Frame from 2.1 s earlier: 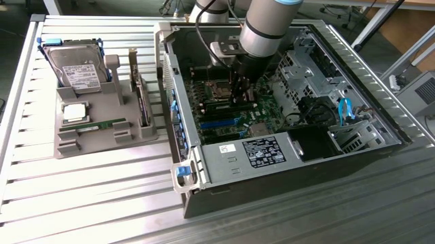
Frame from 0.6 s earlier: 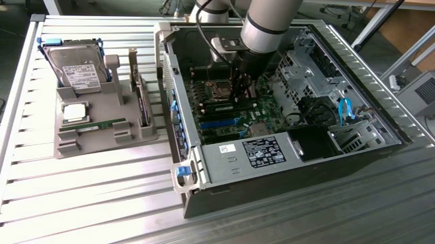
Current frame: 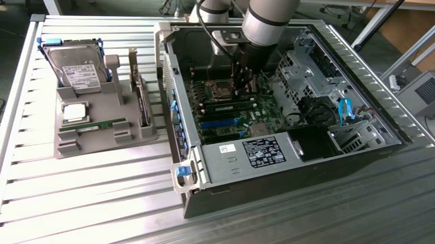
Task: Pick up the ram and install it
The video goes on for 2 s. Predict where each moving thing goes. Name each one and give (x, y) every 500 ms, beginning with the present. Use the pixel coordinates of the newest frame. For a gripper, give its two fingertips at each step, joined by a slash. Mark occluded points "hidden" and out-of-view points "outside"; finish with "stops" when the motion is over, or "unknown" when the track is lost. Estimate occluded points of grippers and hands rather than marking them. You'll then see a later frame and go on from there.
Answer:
black robot gripper: (237, 96)/(235, 90) (248, 94)/(246, 88) (255, 94)/(253, 88) (259, 94)/(257, 88) (262, 94)/(260, 88)

